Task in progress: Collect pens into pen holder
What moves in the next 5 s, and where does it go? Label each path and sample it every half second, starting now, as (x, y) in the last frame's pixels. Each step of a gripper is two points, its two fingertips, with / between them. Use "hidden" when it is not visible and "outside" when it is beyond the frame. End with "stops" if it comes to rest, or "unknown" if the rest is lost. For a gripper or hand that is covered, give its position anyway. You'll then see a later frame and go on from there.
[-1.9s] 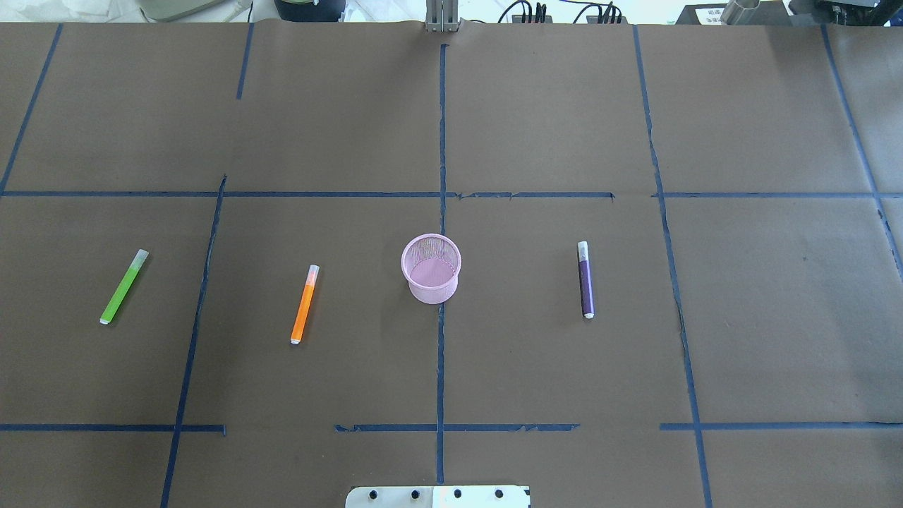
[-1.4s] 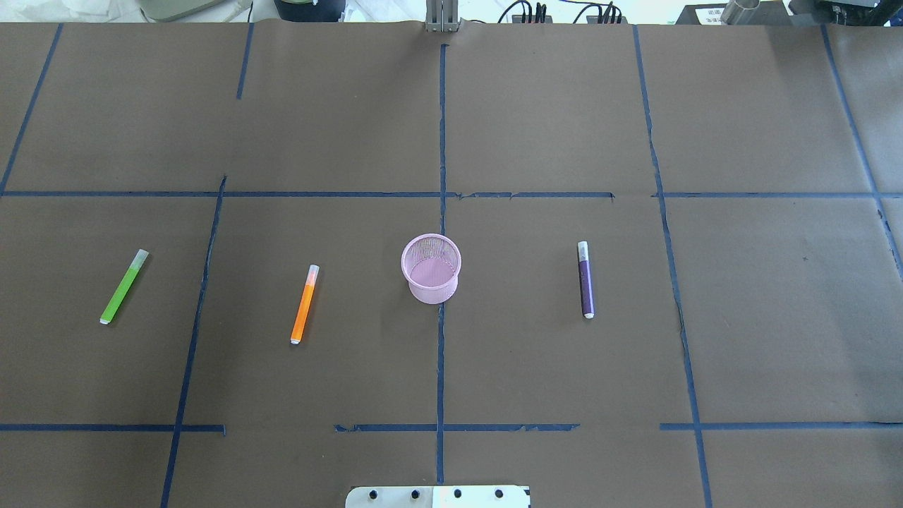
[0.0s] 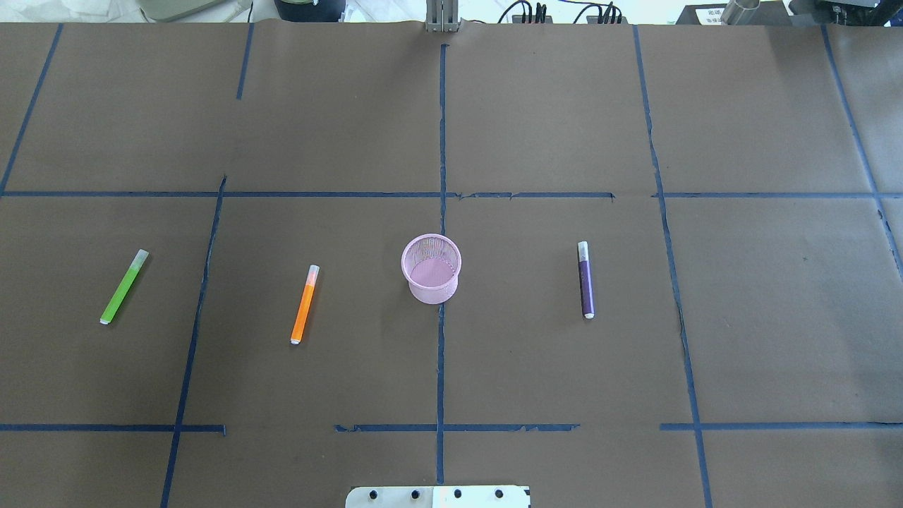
green pen: (124, 286) (124, 286) (124, 286) (124, 286) (124, 286) (124, 285) (157, 273) (288, 239) (393, 227) (429, 216) (444, 233)
robot's left gripper: outside (17, 257)/(54, 281) (76, 259)/(118, 281) (98, 267)/(140, 287) (109, 275)/(139, 290) (123, 283)/(131, 287) (165, 257)/(172, 262) (290, 235)/(298, 240) (393, 222)/(403, 226) (426, 208)/(437, 211) (435, 217)/(447, 220)

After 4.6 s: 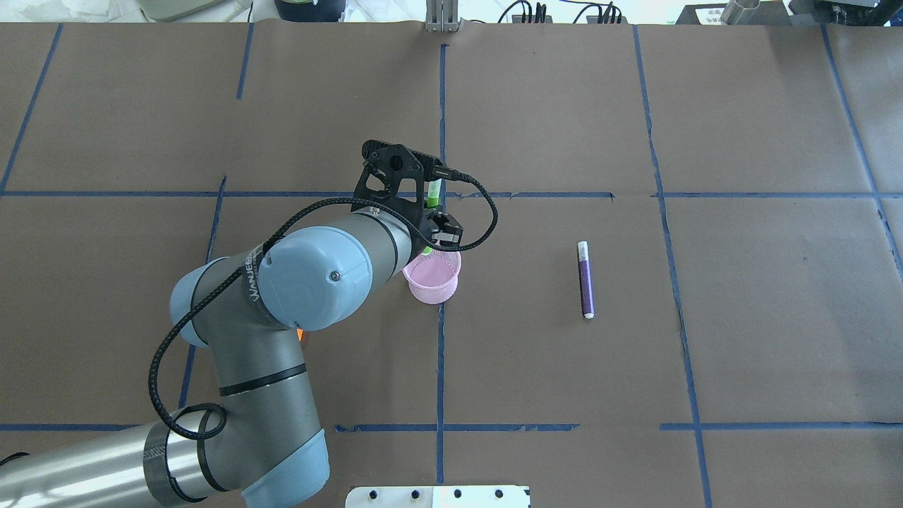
green pen: (432, 216) (446, 235) (441, 254) (436, 267) stops
robot's left gripper: (427, 209)/(438, 212) (434, 217)/(451, 223) (414, 216)/(469, 234) (388, 224)/(442, 244) (359, 236)/(412, 256) (354, 232)/(406, 251) (318, 225)/(366, 240) (289, 230)/(337, 245) (287, 231)/(335, 246) (287, 230)/(335, 245) (278, 232)/(326, 248)
robot's right gripper: outside outside outside outside outside outside outside outside outside outside (902, 276)/outside

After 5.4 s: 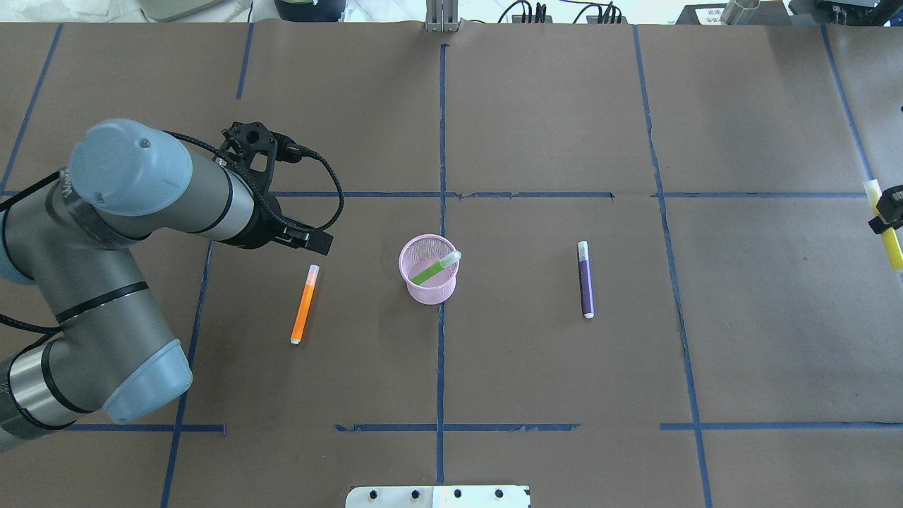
yellow pen: (885, 226) (714, 219) (544, 213) (458, 232) (439, 241) (432, 260) stops
robot's left gripper: (275, 230)/(324, 246) (261, 224)/(309, 242) (223, 210)/(268, 234) (215, 210)/(260, 234) (215, 211)/(261, 235) (229, 221)/(274, 242) (264, 254)/(311, 272) (271, 283)/(319, 297) (279, 287)/(325, 301) (292, 292)/(314, 299) (302, 291)/(311, 294)
robot's right gripper: (870, 227)/(880, 225) (737, 198)/(748, 198) (518, 214)/(529, 216) (437, 227)/(448, 228) (430, 232)/(447, 233) (399, 237)/(453, 239) (443, 245)/(500, 246) (513, 250)/(566, 253) (526, 253)/(579, 256) (535, 254)/(587, 257) (538, 254)/(590, 257)

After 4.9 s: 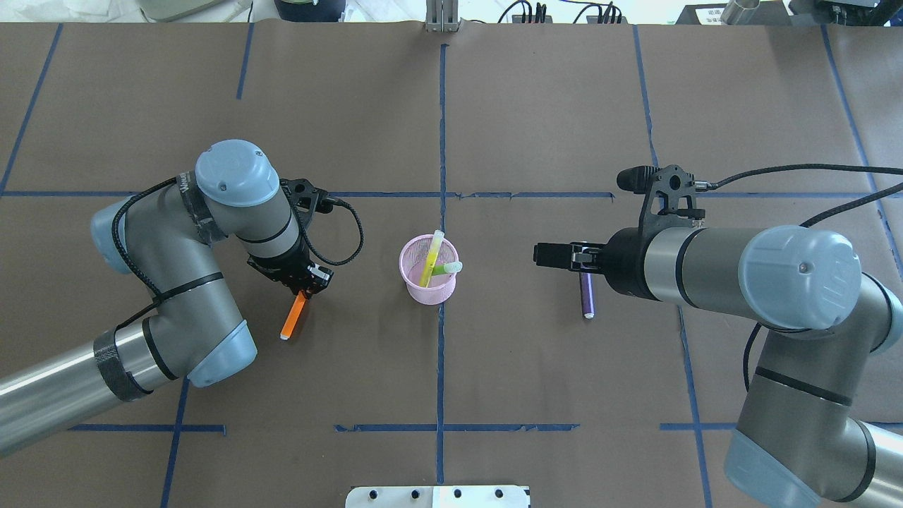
orange pen: (299, 302) (317, 283) (339, 260) (377, 229) (423, 213) (421, 227) (423, 246) (425, 257) stops
robot's left gripper: (300, 292)/(310, 295) (313, 280)/(321, 283) (351, 233)/(361, 237) (409, 173)/(420, 175) (418, 205)/(429, 207) (416, 216)/(426, 217) (400, 214)/(440, 222) (370, 214)/(425, 228) (262, 208)/(314, 227) (192, 215)/(244, 240) (161, 218)/(212, 245)
robot's right gripper: (537, 254)/(590, 257) (546, 255)/(599, 259) (570, 246)/(622, 252) (582, 241)/(633, 249) (582, 240)/(633, 248) (581, 240)/(632, 249) (582, 243)/(632, 251) (583, 262)/(632, 269) (560, 252)/(610, 257) (565, 250)/(615, 251) (561, 261)/(609, 259)

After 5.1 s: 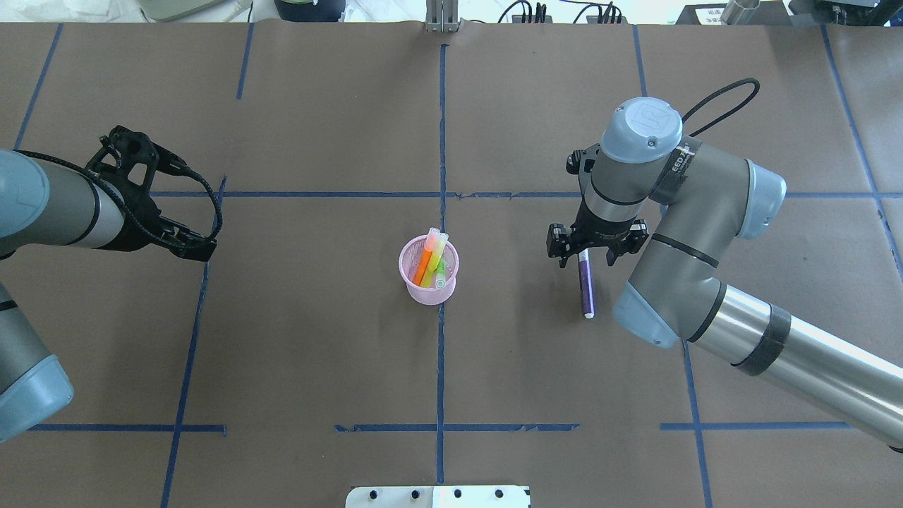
purple pen: (586, 279) (586, 279) (586, 279) (586, 279) (587, 279) (539, 261) (488, 241) (454, 225) (452, 222) (440, 228) (423, 249)
robot's right gripper: (562, 263)/(608, 261) (565, 271)/(605, 269) (570, 275)/(600, 273) (575, 276)/(595, 275) (576, 275)/(585, 275) (540, 257)/(550, 256) (473, 233)/(484, 233) (449, 216)/(461, 216) (449, 212)/(460, 213) (434, 221)/(445, 221) (418, 229)/(439, 229)

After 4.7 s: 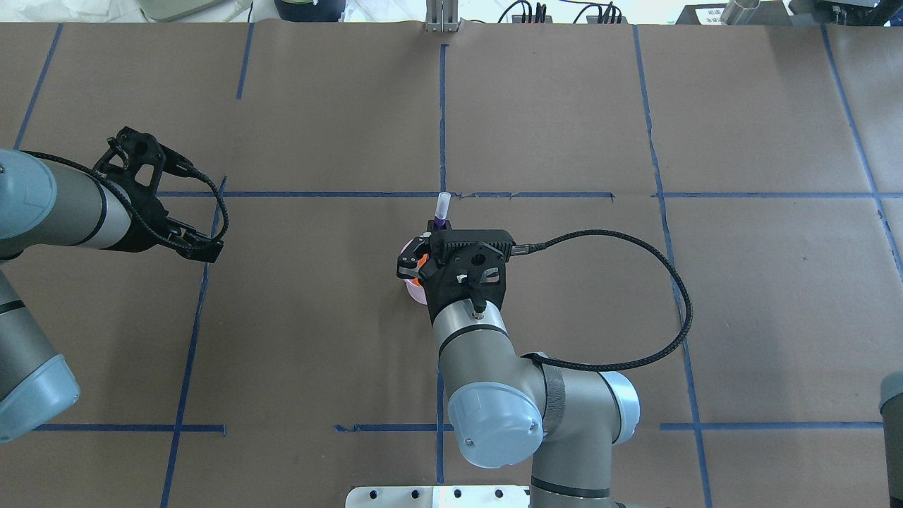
purple pen: (435, 236) (412, 261) stops
robot's left gripper: (168, 219)/(218, 246) (168, 220)/(217, 247) (158, 221)/(206, 250) (112, 209)/(157, 236) outside/(38, 204) outside outside outside outside outside outside
robot's right gripper: (430, 226)/(442, 226) (402, 234)/(445, 233) (435, 230)/(493, 223) (553, 222)/(604, 215) (704, 197)/(753, 192) (875, 172)/outside outside outside outside outside outside

